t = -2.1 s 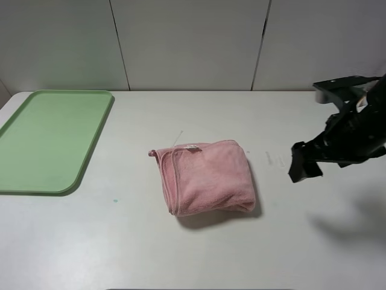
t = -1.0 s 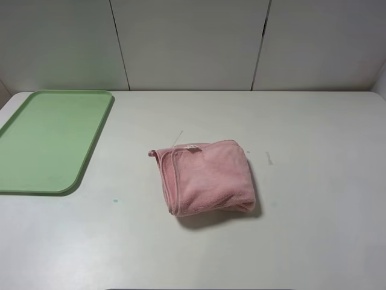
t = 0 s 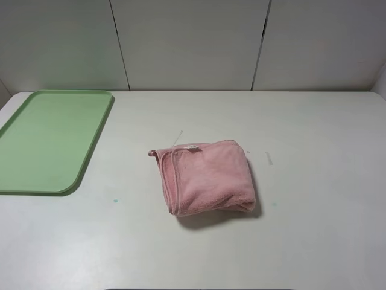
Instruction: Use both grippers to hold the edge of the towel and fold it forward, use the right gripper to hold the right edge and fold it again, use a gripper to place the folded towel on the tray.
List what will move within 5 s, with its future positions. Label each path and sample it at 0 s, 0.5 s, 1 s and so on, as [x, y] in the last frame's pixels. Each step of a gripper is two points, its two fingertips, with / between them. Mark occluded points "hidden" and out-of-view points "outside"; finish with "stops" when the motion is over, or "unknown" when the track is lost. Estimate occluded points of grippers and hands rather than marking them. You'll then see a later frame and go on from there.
left gripper: outside outside outside outside outside outside [94, 157]/[91, 165] [163, 154]/[147, 156] [191, 156]/[160, 153] [197, 166]/[167, 163] [202, 169]/[173, 166]

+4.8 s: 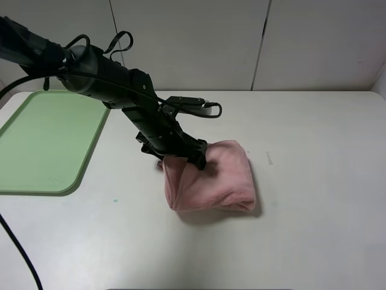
folded pink towel: [207, 176] [209, 175] [210, 175] [200, 171] [179, 164] [146, 155] [99, 141] [60, 138] [35, 139] [36, 143] [34, 150]
left gripper: [201, 169]/[172, 166] [203, 167]/[175, 166] [198, 167]/[188, 167] [188, 162]/[182, 162] [168, 152]/[162, 152] [137, 140]/[131, 139] [91, 127]/[85, 125] [49, 125]/[43, 124] [23, 127]/[16, 126] [30, 131]/[11, 128] [38, 132]/[0, 128]

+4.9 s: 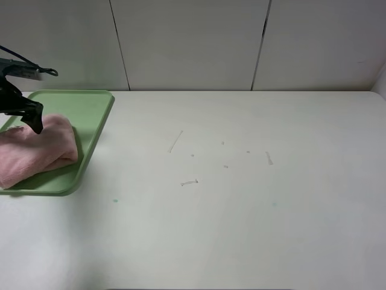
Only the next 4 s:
left gripper: [39, 133]/[0, 129] [34, 131]/[0, 127] [18, 135]/[0, 131] [6, 154]/[0, 151] outside outside outside outside outside

